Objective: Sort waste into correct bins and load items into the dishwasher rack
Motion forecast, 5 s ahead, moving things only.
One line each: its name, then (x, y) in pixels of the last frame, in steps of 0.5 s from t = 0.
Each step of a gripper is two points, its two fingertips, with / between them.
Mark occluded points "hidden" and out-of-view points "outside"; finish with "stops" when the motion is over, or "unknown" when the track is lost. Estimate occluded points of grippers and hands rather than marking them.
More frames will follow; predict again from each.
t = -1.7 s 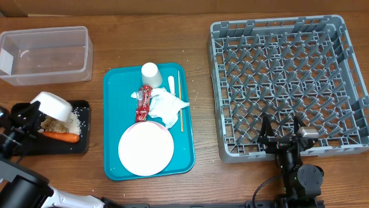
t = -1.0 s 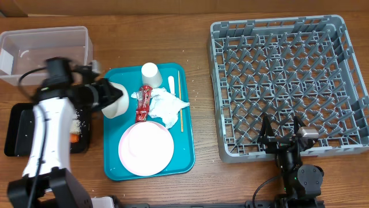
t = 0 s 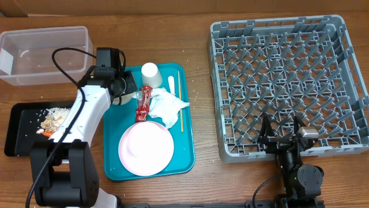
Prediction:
robot's left gripper: (125, 85)/(129, 84) (112, 94)/(133, 88) (130, 120)/(150, 115) (155, 141)/(173, 140) (156, 139)/(168, 140) (155, 140)/(169, 143) (154, 141)/(166, 142) (154, 143)/(164, 144) (155, 135)/(168, 136) (117, 101)/(148, 94) (50, 120)/(73, 95)

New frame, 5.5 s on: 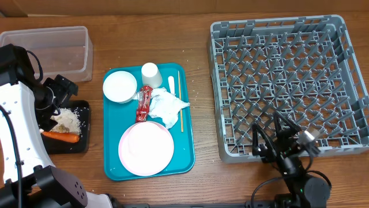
pink bowl: (145, 140) (145, 140) (145, 140) (145, 140) (145, 140) (145, 140) (145, 140) (145, 140) (146, 141) (167, 126) (218, 87)
robot's left gripper: (58, 121)/(76, 94) (46, 124)/(54, 93) (36, 129)/(44, 98) stops
robot's right gripper: (255, 122)/(274, 112) (263, 123)/(281, 103) (201, 72)/(225, 58) (159, 120)/(183, 106) (149, 128)/(171, 113) (155, 133)/(169, 127) (158, 133)/(167, 129) (162, 132)/(164, 131) (162, 134)/(162, 134) (167, 132)/(168, 132) (218, 82)/(218, 82)

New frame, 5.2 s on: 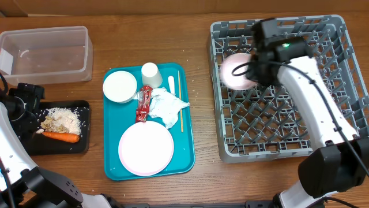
pink bowl: (239, 72) (281, 64) (323, 57) (343, 55) (334, 61) (329, 62) hidden hidden (298, 69) stops
robot's right gripper: (261, 78)/(261, 78) (338, 60)/(338, 60) (354, 60)/(354, 60) (344, 64)/(344, 64) (339, 68)/(339, 69) (332, 70)/(332, 70) (319, 72)/(320, 72) (278, 71)/(283, 72) (226, 56)/(247, 65) (137, 74)/(162, 68) (104, 100)/(124, 94)

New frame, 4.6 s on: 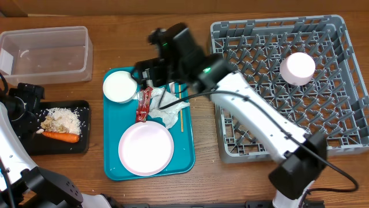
white bowl: (120, 87) (120, 87) (120, 87) (120, 87) (120, 87) (120, 87) (117, 92) (115, 87) (114, 72) (205, 22) (326, 29)
robot's right gripper: (128, 76)/(154, 69) (105, 102)/(125, 97) (120, 95)/(139, 96) (122, 96)/(139, 98) (124, 95)/(140, 97) (131, 93)/(138, 94) (134, 96)/(137, 96) (134, 98)/(134, 98) (132, 73)/(132, 73) (233, 26)/(233, 26) (357, 41)/(357, 41)

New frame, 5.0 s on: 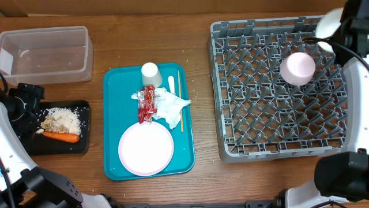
white bowl: (334, 30) (348, 76) (353, 97) hidden (344, 99) (347, 94) hidden hidden (303, 99) stops
robot's right gripper: (360, 43)/(360, 44) outside outside (353, 118)/(353, 118) (349, 110)/(349, 110) (356, 99)/(356, 99) (344, 96)/(344, 96) (321, 101)/(322, 101) (276, 83)/(298, 93) (309, 85)/(313, 87) (309, 95)/(309, 95)

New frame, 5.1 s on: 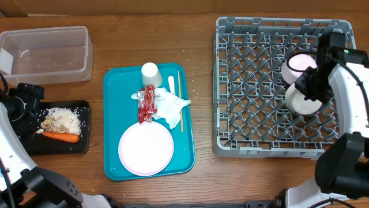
robot's right gripper: (308, 95)/(308, 95) (307, 90)/(307, 90) (307, 83)/(307, 84) (305, 86)/(307, 87) (302, 90)/(304, 91) (312, 56)/(324, 66) (312, 40)/(317, 45) (301, 54)/(302, 55) (302, 53)/(305, 55) (286, 28)/(303, 41) (201, 49)/(227, 56)

